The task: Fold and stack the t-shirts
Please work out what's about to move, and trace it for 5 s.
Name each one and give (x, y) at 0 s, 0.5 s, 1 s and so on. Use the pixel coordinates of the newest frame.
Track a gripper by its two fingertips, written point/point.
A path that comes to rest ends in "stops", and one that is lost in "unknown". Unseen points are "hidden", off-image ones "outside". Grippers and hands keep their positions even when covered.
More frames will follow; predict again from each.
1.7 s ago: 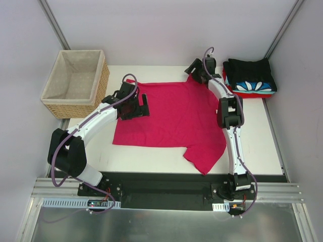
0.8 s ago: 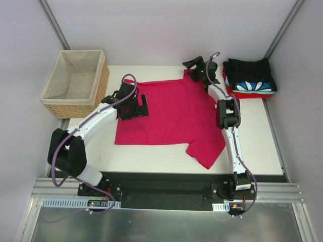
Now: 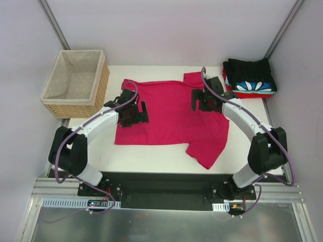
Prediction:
crimson t-shirt: (176, 115) (175, 118) (173, 121) (171, 124) (169, 133) stops
robot's left gripper: (132, 125)/(148, 122) (128, 133)/(144, 130) (127, 137)/(143, 134) (124, 149)/(140, 144) (116, 159)/(133, 153) (118, 143)/(135, 138) (126, 129)/(144, 125) (128, 130)/(145, 127) (128, 132)/(146, 129) (129, 131)/(146, 128) (130, 130)/(148, 127)
robot's right gripper: (192, 109)/(209, 110) (198, 137)/(214, 136) (195, 140)/(212, 140) (190, 150)/(207, 150) (191, 162)/(209, 162) (195, 154)/(214, 153) (189, 104)/(207, 105) (173, 83)/(185, 86) (174, 79)/(186, 83) (175, 85)/(186, 89) (174, 81)/(184, 86)

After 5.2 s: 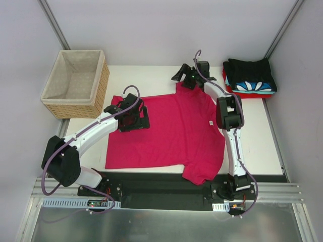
crimson t-shirt: (169, 132) (169, 131) (169, 131) (169, 131) (169, 128) (170, 124) (171, 120) (173, 117) (174, 114) stops
robot's left gripper: (131, 130)/(148, 127) (131, 129)/(148, 127) (124, 117)/(140, 111) (121, 109)/(135, 102) (119, 107)/(132, 100) (120, 102)/(132, 94) (126, 89)/(136, 80) (131, 82)/(141, 74) (134, 71)/(147, 66) (117, 135)/(132, 129) (109, 147)/(125, 139)
robot's right gripper: (172, 79)/(182, 85) (175, 78)/(184, 84) (186, 76)/(198, 81) (188, 91)/(200, 96) (187, 92)/(198, 97) (191, 90)/(202, 96) (194, 84)/(205, 91) (200, 80)/(210, 87) (204, 66)/(219, 70) (201, 141)/(218, 141) (200, 156)/(218, 155)

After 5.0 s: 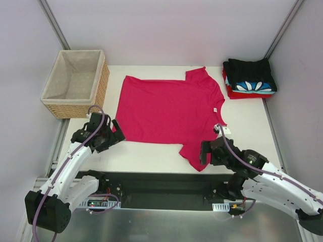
robot's left gripper: (109, 147)/(125, 138) (109, 150)/(123, 140) (110, 140)/(119, 128) (112, 138)/(117, 130) (114, 141)/(114, 140) stops
robot's right gripper: (200, 157)/(218, 155) (202, 158)/(219, 157) (203, 159)/(221, 158) (203, 159)/(221, 158) (202, 160)/(220, 159) (197, 168)/(212, 168) (195, 170)/(206, 171) (196, 169)/(203, 170) (197, 169)/(199, 170) (200, 169)/(200, 169) (210, 163)/(210, 163)

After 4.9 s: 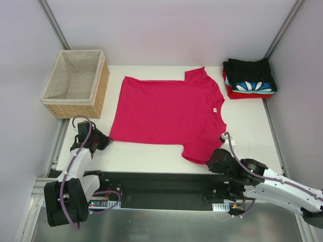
robot's left gripper: (112, 139)/(112, 139) (114, 144)/(114, 143) (111, 136)/(111, 136) (111, 134)/(111, 134) (110, 130)/(110, 130) (111, 128)/(111, 128) (115, 119)/(115, 119) (124, 117)/(125, 117) (123, 116)/(123, 116) (122, 111)/(122, 111) (121, 111)/(121, 111)
robot's right gripper: (208, 163)/(208, 163) (212, 165)/(212, 165) (218, 149)/(218, 149) (228, 141)/(228, 141) (219, 136)/(219, 136) (218, 130)/(218, 130) (222, 124)/(222, 124) (226, 117)/(226, 117) (227, 119)/(227, 119) (223, 118)/(223, 118) (229, 118)/(229, 118)

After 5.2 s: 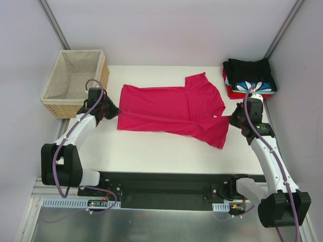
robot's left gripper: (121, 111)/(121, 111) (121, 110)/(121, 110) (121, 108)/(122, 108) (121, 107)/(122, 107) (122, 107)/(122, 107) (122, 109)/(122, 108) (120, 106)/(132, 96) (128, 130)/(141, 122) (129, 126)/(142, 118) (128, 124)/(141, 116) (127, 134)/(139, 126)
robot's right gripper: (231, 118)/(231, 118) (227, 114)/(227, 114) (219, 106)/(219, 106) (209, 98)/(209, 98) (203, 94)/(203, 94) (202, 96)/(204, 97) (200, 96)/(217, 100) (204, 119)/(221, 122) stops

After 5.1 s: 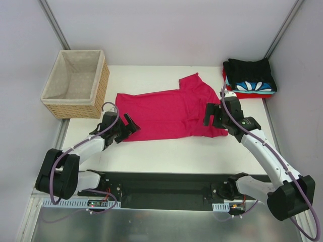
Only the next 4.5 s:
crimson t-shirt: (172, 112) (170, 117) (167, 122) (167, 122) stops
robot's left gripper: (128, 137)/(140, 130) (128, 145)/(139, 138) (123, 152)/(135, 143) (124, 142)/(136, 133) stops
robot's right gripper: (204, 120)/(222, 122) (205, 131)/(223, 133) (205, 134)/(223, 136) (195, 121)/(212, 123) (181, 123)/(191, 123) (184, 121)/(194, 121) (188, 122)/(198, 123) (191, 124)/(194, 124) (187, 115)/(187, 115) (173, 114)/(178, 114)

